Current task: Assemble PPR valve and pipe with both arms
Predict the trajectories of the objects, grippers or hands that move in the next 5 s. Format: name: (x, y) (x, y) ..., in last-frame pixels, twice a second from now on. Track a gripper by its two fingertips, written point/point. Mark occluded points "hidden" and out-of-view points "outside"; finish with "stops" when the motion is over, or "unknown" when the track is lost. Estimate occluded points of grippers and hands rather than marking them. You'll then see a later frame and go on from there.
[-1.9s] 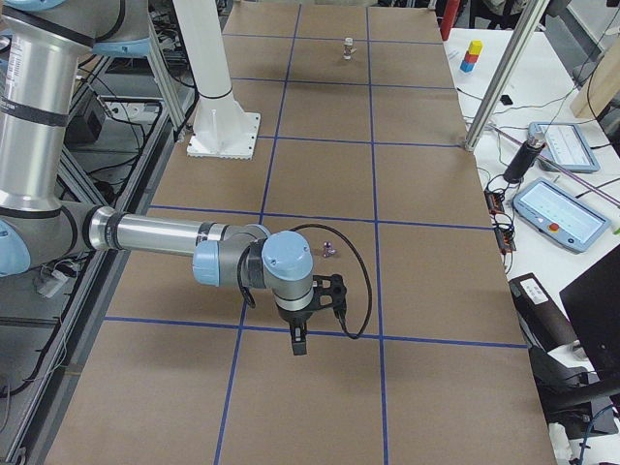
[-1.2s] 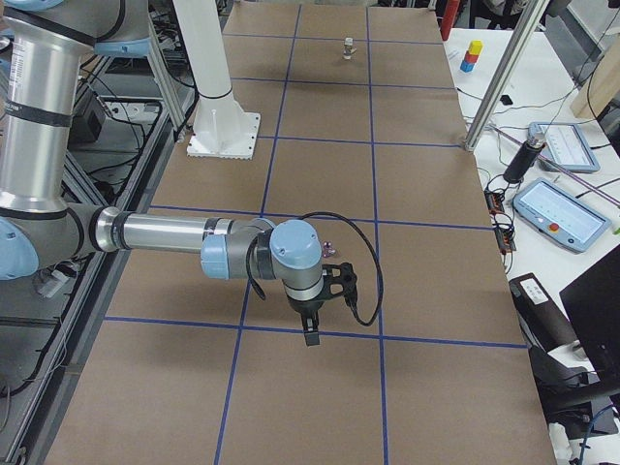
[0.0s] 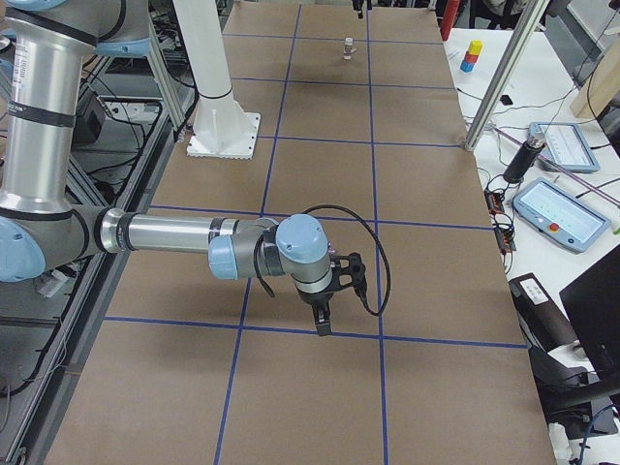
white and brass PPR valve: (349, 48) (349, 48) (349, 48) (349, 48) (349, 48) (351, 51) (358, 58) (363, 67) (348, 99) (342, 119) (340, 129)
robot's left gripper: (366, 13)/(358, 21) (353, 26)/(346, 35) (349, 34)/(342, 43) (349, 40)/(342, 47) (349, 43)/(344, 49) (347, 44)/(344, 48) (352, 45)/(349, 48) (363, 59)/(361, 63) (349, 92)/(348, 96) (340, 115)/(341, 120) (339, 122)/(340, 127)

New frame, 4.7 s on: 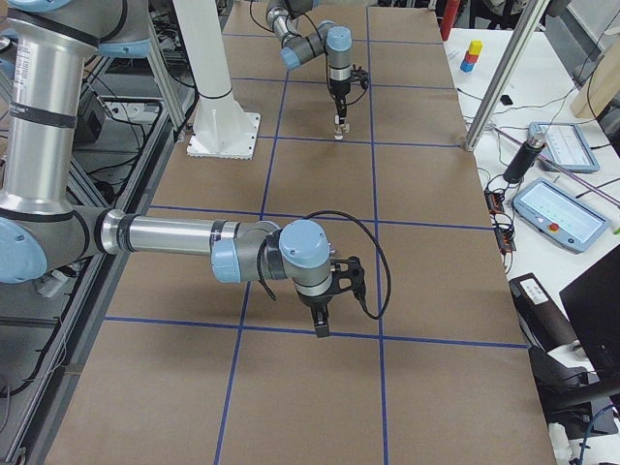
robot's left gripper: (339, 120)/(340, 125) (339, 123)/(340, 128) (338, 123)/(339, 129) (338, 117)/(339, 127) (341, 78)/(336, 90) (355, 21)/(346, 32) outside outside stops
robot's right gripper: (319, 294)/(324, 329) (319, 295)/(324, 329) (319, 296)/(324, 330) (319, 296)/(323, 330) (322, 290)/(326, 324) (333, 257)/(335, 289) (332, 235)/(332, 264) (325, 235)/(325, 262) (328, 232)/(331, 256) (336, 232)/(339, 255) (332, 236)/(334, 255)

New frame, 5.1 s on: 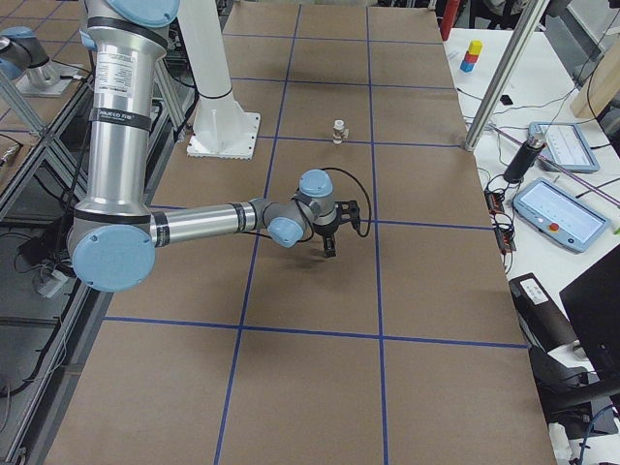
small metal pipe fitting: (328, 250) (328, 250) (328, 250) (328, 250) (328, 250) (335, 235) (343, 205) (340, 166) (337, 127) (337, 115) (338, 116)
robot's right gripper: (331, 237)/(333, 256) (329, 241)/(331, 255) (328, 241)/(330, 255) (328, 241)/(330, 254) (328, 243)/(330, 251) (331, 236)/(332, 243) (344, 197)/(345, 204) (337, 144)/(338, 149) (336, 111)/(335, 115) (340, 111)/(339, 115) (343, 112)/(342, 116)

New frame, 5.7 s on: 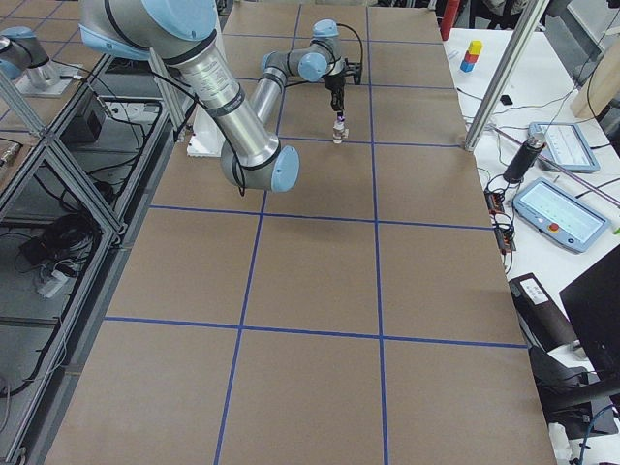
robot's right gripper: (341, 112)/(340, 117) (341, 113)/(340, 117) (340, 113)/(339, 118) (340, 115)/(339, 119) (340, 115)/(339, 119) (341, 108)/(338, 122) (351, 103)/(349, 118) (382, 109)/(381, 127) (406, 170)/(414, 192) (389, 243)/(401, 270) (353, 305)/(362, 339)

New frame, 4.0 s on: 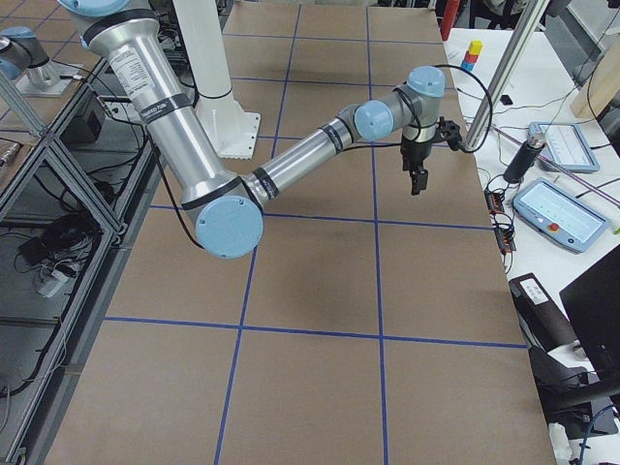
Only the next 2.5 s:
robot's right gripper: (406, 173)/(414, 195) (388, 247)/(399, 273) (352, 307)/(360, 341) (345, 317)/(350, 354) (341, 319)/(343, 357) (336, 322)/(337, 361)

